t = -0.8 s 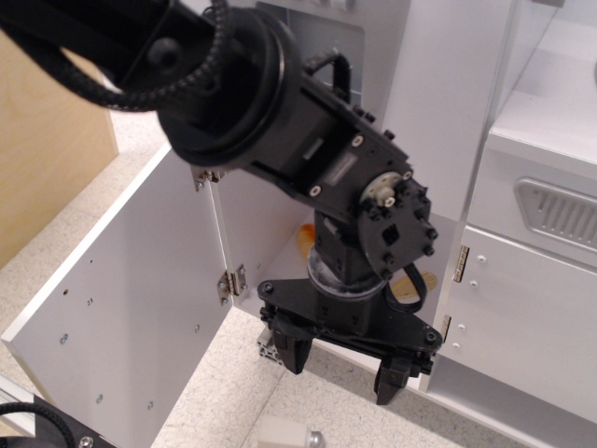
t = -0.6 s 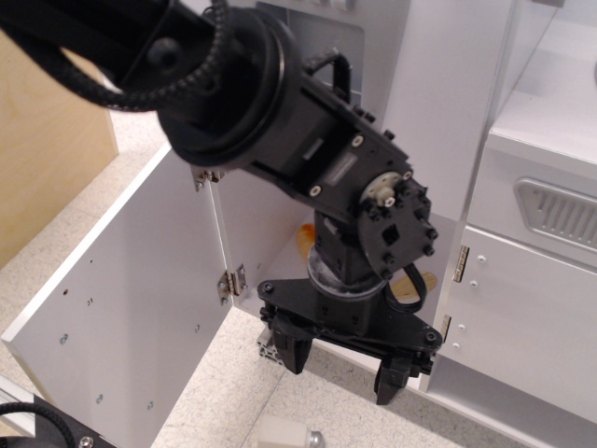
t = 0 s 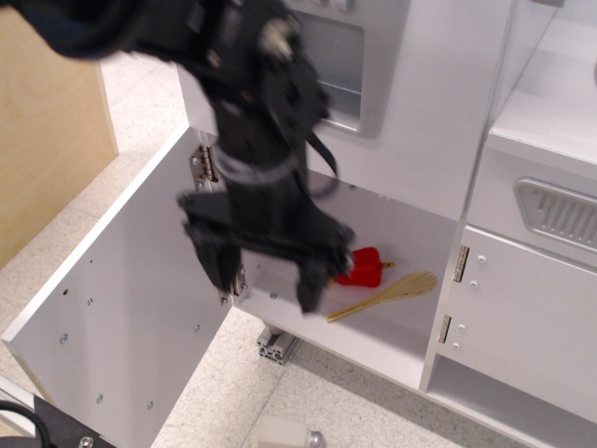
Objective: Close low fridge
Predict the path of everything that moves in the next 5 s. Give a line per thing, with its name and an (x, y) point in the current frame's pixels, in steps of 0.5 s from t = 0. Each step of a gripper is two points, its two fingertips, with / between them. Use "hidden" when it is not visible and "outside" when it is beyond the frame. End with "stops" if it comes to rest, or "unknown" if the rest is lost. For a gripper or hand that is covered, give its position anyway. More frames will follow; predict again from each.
white fridge door with grey handle: (134, 310) (134, 310) (134, 310) (134, 310) (171, 318) (226, 317) (263, 313) (263, 313) (263, 313) (274, 308) (300, 291)
black robot gripper: (225, 291)/(309, 312) (123, 211)/(194, 228) (91, 196)/(155, 213) (93, 215)/(158, 233) (133, 249)/(201, 264) (191, 256)/(263, 266) (206, 250)/(279, 263) (177, 266)/(245, 283) (167, 290)/(231, 308) (193, 301)/(256, 315) (251, 295)/(315, 302)

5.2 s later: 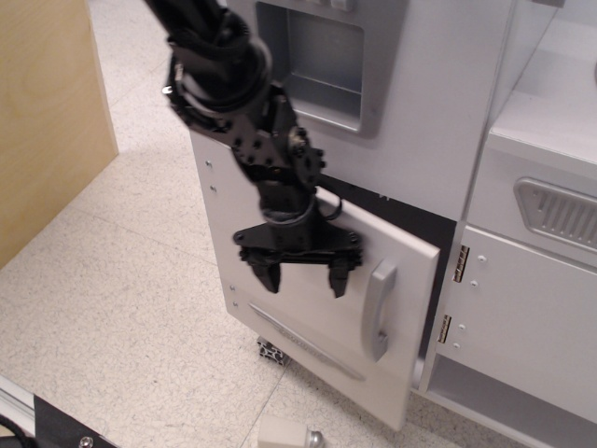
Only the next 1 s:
white fridge door with grey handle: (312, 283) (321, 269) (320, 271)
black robot gripper: (274, 292)/(339, 297) (297, 287)/(359, 289) (281, 292)/(345, 299)

